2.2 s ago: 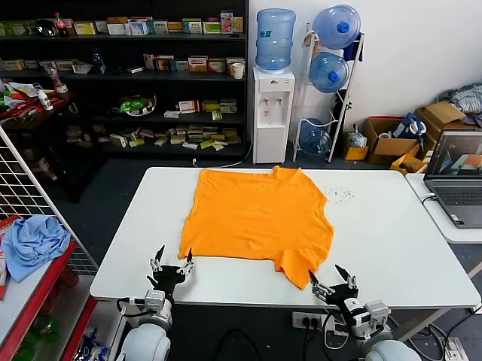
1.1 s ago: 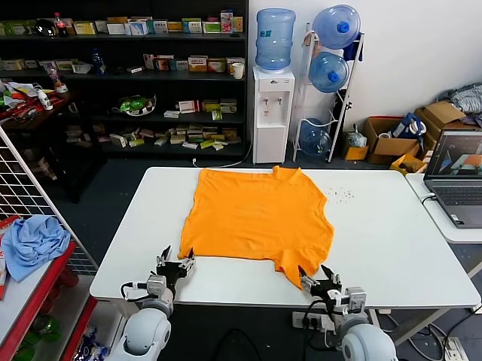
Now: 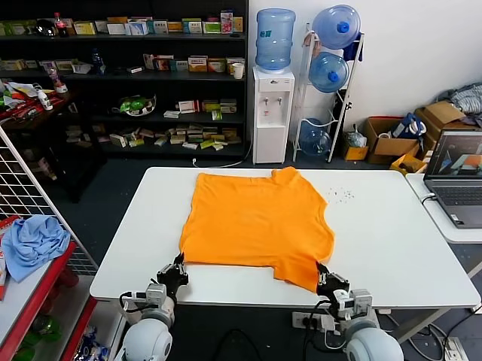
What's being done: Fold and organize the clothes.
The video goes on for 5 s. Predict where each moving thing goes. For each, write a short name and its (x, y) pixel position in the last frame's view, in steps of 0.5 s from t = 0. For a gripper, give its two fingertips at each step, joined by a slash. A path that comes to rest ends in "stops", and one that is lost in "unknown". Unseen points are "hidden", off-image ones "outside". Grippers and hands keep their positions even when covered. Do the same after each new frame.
orange T-shirt: (261, 225) (263, 228) (265, 229) (264, 222) (264, 223) (264, 223) (264, 223) (265, 225) (267, 234) (268, 242) (269, 245)
left gripper: (182, 253)/(184, 253) (183, 250)/(185, 250) (185, 245)/(187, 245) (187, 234)/(190, 234) (185, 234)/(194, 236) (175, 242)/(197, 244) (177, 245)/(195, 246) (182, 251)/(188, 253) (183, 263)/(185, 264) (179, 267)/(187, 269) (173, 257)/(192, 261)
right gripper: (316, 262)/(319, 262) (325, 260)/(327, 260) (331, 253)/(333, 254) (325, 233)/(329, 233) (319, 232)/(332, 230) (325, 249)/(348, 244) (333, 256)/(345, 254) (342, 260)/(346, 260) (349, 270)/(352, 270) (350, 274)/(360, 273) (346, 265)/(368, 262)

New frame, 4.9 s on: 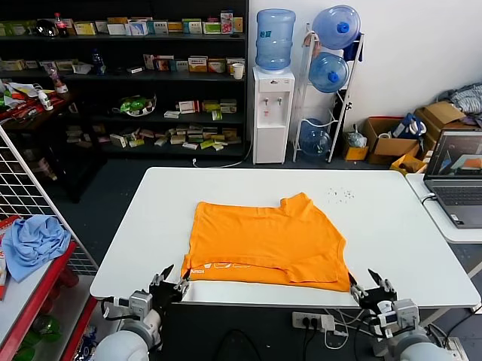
orange T-shirt: (269, 245) (269, 245) (269, 245) (269, 245) (269, 245) (268, 244) (265, 245) (263, 248) (262, 258) (265, 262) (265, 262)
left gripper: (173, 265)/(190, 269) (174, 226)/(200, 230) (182, 210)/(205, 213) (186, 204)/(208, 206) (195, 205)/(210, 205) (198, 207)/(206, 209) (196, 210)/(198, 211) (188, 216)/(189, 218) (187, 234)/(188, 235) (184, 245)/(190, 247) (173, 254)/(197, 255)
right gripper: (348, 272)/(368, 269) (337, 235)/(364, 232) (319, 203)/(343, 202) (308, 197)/(329, 197) (303, 201)/(316, 200) (305, 202)/(310, 202) (308, 204)/(311, 204) (321, 211)/(324, 211) (333, 239)/(335, 239) (332, 256)/(340, 254) (320, 262)/(346, 255)

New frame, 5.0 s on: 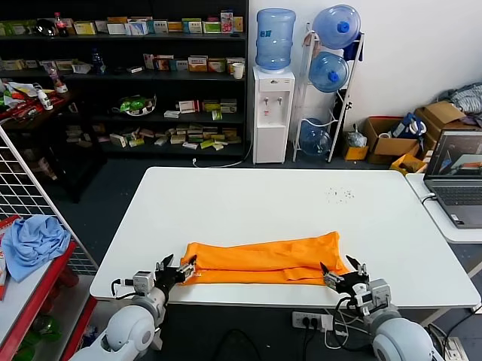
orange T-shirt: (265, 262) (266, 262) (257, 261) (228, 256) (215, 253) (229, 254) (240, 255) (243, 257) stops
left gripper: (173, 254)/(197, 255) (182, 259)/(196, 259) (176, 253)/(181, 253) (150, 238)/(152, 239) (155, 234)/(158, 235) (209, 238)/(212, 238) (251, 239)/(257, 240) (253, 242)/(267, 245) (219, 239)/(244, 242) (203, 241)/(226, 246) (197, 244)/(218, 248)
right gripper: (320, 262)/(346, 255) (319, 262)/(347, 255) (321, 257)/(349, 250) (320, 250)/(349, 242) (319, 245)/(348, 239) stops

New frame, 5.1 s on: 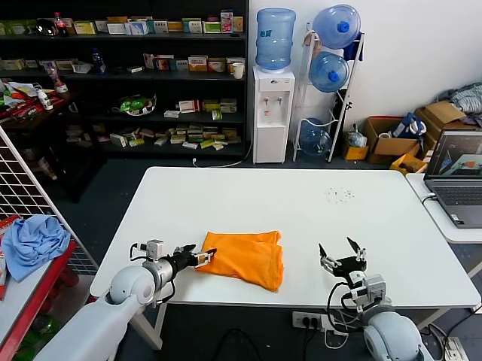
orange T-shirt: (244, 258) (239, 257) (235, 257) (193, 249) (130, 237) (91, 225) (100, 228) (113, 232) (151, 236) (204, 236) (236, 235)
left gripper: (196, 244)/(216, 249) (197, 244)/(210, 247) (199, 244)/(205, 245) (160, 237)/(163, 238) (99, 224)/(102, 224) (70, 204)/(72, 206) (94, 210)/(96, 212) (124, 218)/(126, 219) (180, 227)/(182, 227) (234, 225)/(239, 225) (252, 219)/(265, 218)
right gripper: (319, 243)/(347, 237) (316, 241)/(344, 235) (312, 239)/(340, 233) (303, 236)/(331, 229) (292, 233)/(319, 225) (289, 233)/(316, 226) (289, 238)/(316, 230) (291, 242)/(318, 234) (300, 245)/(328, 237) (315, 246)/(343, 238) (323, 245)/(351, 238)

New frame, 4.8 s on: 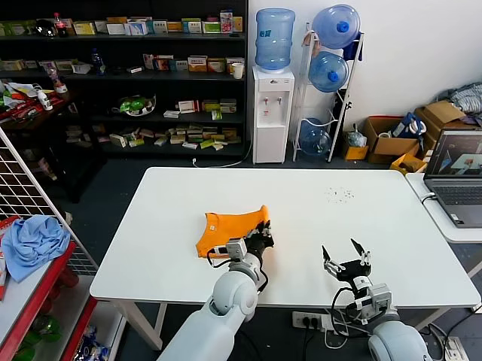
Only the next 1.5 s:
orange T-shirt: (232, 234) (243, 237) stops
left gripper: (263, 221)/(270, 220) (236, 216)/(258, 214) (180, 226)/(206, 230) (164, 225)/(191, 232)
right gripper: (322, 245)/(351, 238) (323, 244)/(352, 238) (331, 235)/(361, 229) (336, 231)/(367, 227)

